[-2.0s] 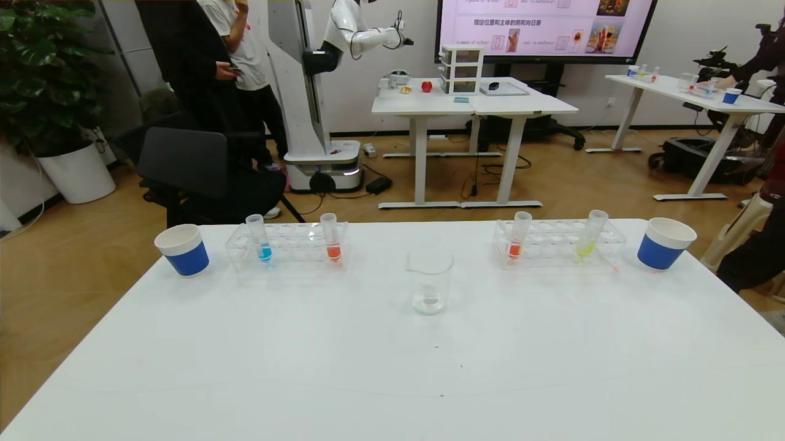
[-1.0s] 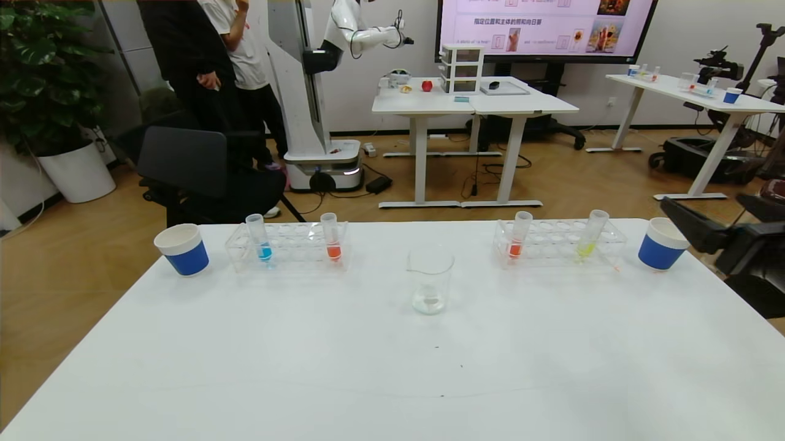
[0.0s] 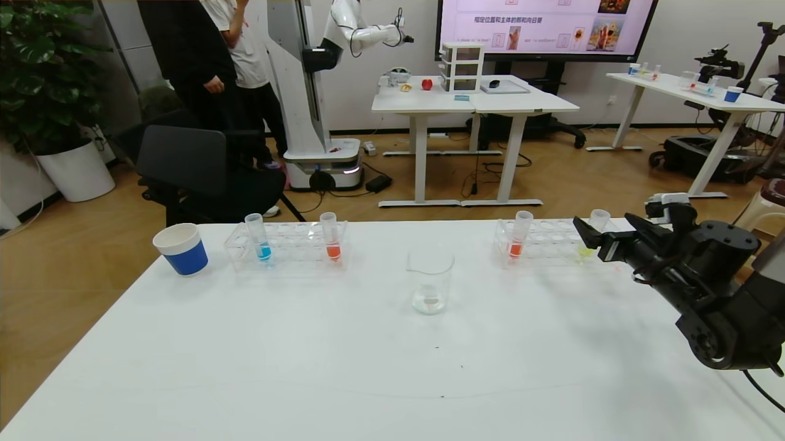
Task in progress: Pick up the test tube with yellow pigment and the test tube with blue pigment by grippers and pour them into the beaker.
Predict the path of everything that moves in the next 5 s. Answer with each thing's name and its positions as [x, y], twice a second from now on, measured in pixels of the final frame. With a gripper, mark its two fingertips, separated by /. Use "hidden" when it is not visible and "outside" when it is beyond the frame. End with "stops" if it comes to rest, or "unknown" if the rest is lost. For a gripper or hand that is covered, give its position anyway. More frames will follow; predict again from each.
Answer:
test tube with yellow pigment: [591, 236] [591, 236] [591, 236] [593, 233] [598, 222] [599, 195] [562, 181] [495, 173] [476, 184] [457, 195] [441, 205]
right gripper: [574, 218]/[627, 213] [569, 216]/[618, 212] [573, 216]/[612, 213] [585, 213]/[608, 213] [590, 202]/[613, 202] [591, 176]/[616, 176] [553, 163]/[579, 160] [483, 162]/[508, 153] [462, 180]/[481, 167] [441, 198]/[454, 181] [424, 215]/[431, 194]

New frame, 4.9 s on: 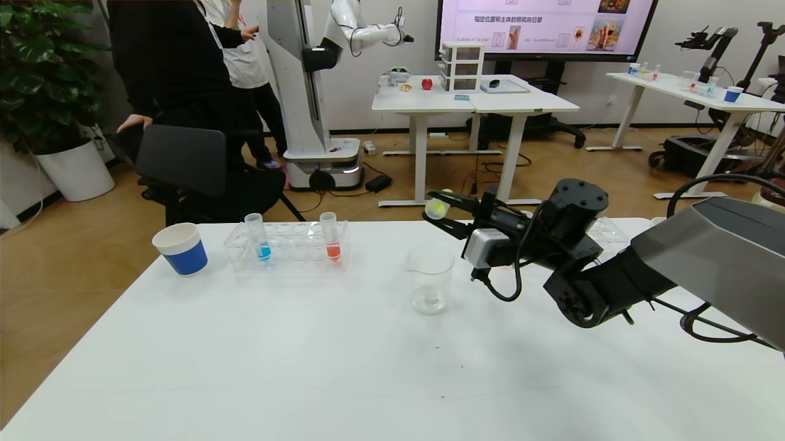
test tube with yellow pigment: [440, 205] [442, 207] [444, 210] [443, 214] [438, 219] [439, 215] [454, 196] [482, 162] [501, 180] [538, 194] [619, 187]
right gripper: [423, 214]/[430, 194] [426, 219]/[432, 199] [428, 224]/[433, 204] [427, 229]/[430, 212] [423, 236]/[424, 222] [424, 233]/[425, 219] [438, 208]/[443, 190] [467, 158]/[483, 140] [488, 163]/[517, 156] [527, 174]/[558, 169] [609, 165]/[638, 163]

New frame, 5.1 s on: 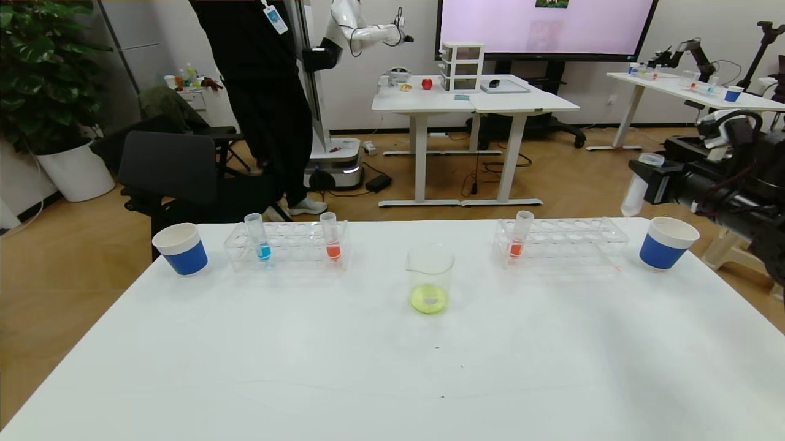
test tube with yellow pigment: [640, 185] [683, 193] [688, 197] [678, 212] [665, 229] [659, 236] stops
right gripper: [630, 163]/[660, 162] [675, 171]/[704, 172] [679, 175]/[709, 175] [671, 190]/[700, 191] [659, 197]/[702, 197] [633, 190]/[688, 189] [602, 175]/[660, 172] [616, 137]/[674, 133] [734, 62]/[784, 65] outside outside

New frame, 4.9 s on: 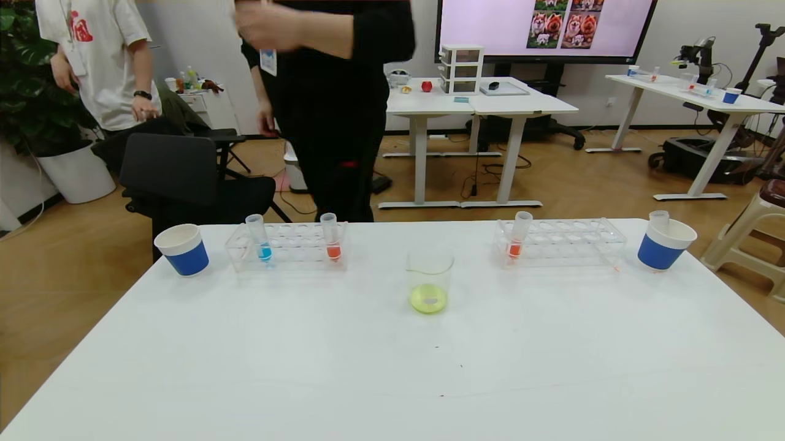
left gripper: outside outside outside outside outside outside [18, 203]/[96, 195] [148, 199]/[220, 197] [200, 236]/[262, 235] [222, 240]/[280, 239] [234, 224]/[287, 224]

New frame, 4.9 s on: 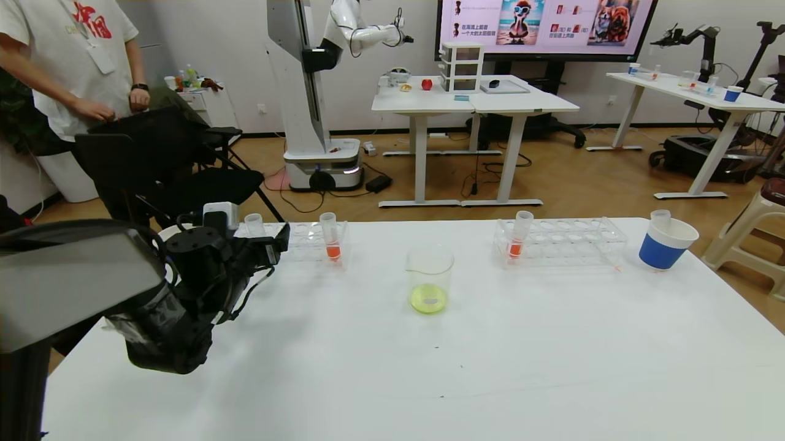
test tube with blue pigment: [260, 240] [260, 240] [260, 239] [260, 232] [256, 201] [279, 180] [341, 174] [392, 184] [405, 203] [415, 216] [415, 217]
left gripper: [233, 224]/[288, 224] [238, 223]/[280, 222] [242, 222]/[271, 219] [243, 214]/[267, 212] [237, 185]/[263, 181] [261, 162]/[286, 159] [326, 154]/[352, 159] [383, 166]/[405, 179] [407, 190]/[421, 207] [424, 207]/[431, 228] [426, 211]/[430, 231]

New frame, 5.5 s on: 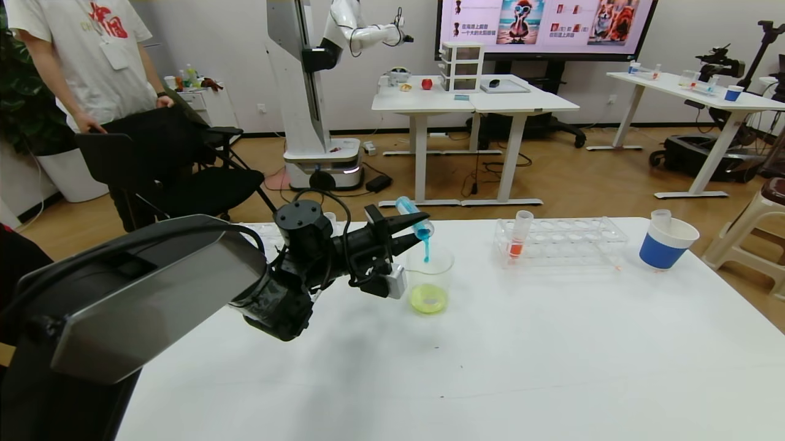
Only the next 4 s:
test tube with blue pigment: [415, 218] [415, 214] [417, 214] [410, 207] [392, 187] hidden [322, 174] [220, 185] [145, 194]
left gripper: [428, 214]/[428, 234] [429, 213]/[428, 232] [432, 217]/[430, 234] [420, 200]/[422, 221] [377, 168]/[403, 178] [358, 160]/[386, 162] [306, 155]/[334, 155] [201, 165]/[230, 162] [125, 173]/[155, 168]

